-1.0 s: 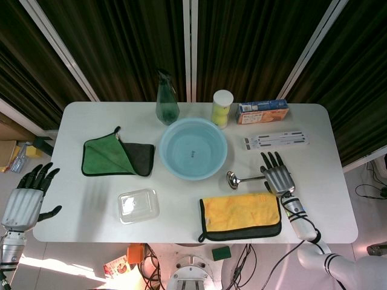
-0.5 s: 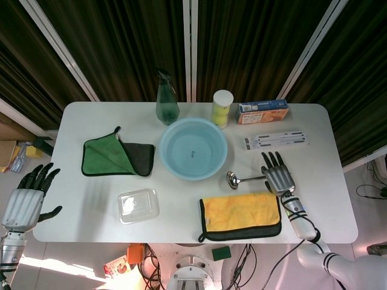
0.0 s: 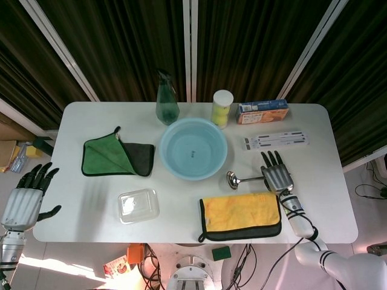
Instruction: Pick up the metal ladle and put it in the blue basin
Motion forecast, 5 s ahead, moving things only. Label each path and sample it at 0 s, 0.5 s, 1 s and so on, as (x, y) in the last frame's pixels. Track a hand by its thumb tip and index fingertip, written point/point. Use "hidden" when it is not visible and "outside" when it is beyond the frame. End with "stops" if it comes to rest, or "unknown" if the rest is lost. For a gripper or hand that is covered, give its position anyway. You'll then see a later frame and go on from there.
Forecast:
metal ladle: (258, 178) (258, 178) (254, 177) (254, 177) (251, 170) (234, 159) (211, 153) (202, 152) (209, 149) (215, 150) (218, 152)
right robot hand: (265, 181)/(263, 170) (265, 179)/(264, 172) (265, 177)/(264, 172) (265, 179)/(265, 173) (262, 172)/(262, 167) (246, 162)/(246, 157) (220, 156)/(220, 151) (209, 154)/(206, 147) (215, 151)/(210, 145) (220, 152)/(217, 146) (223, 154)/(222, 148)

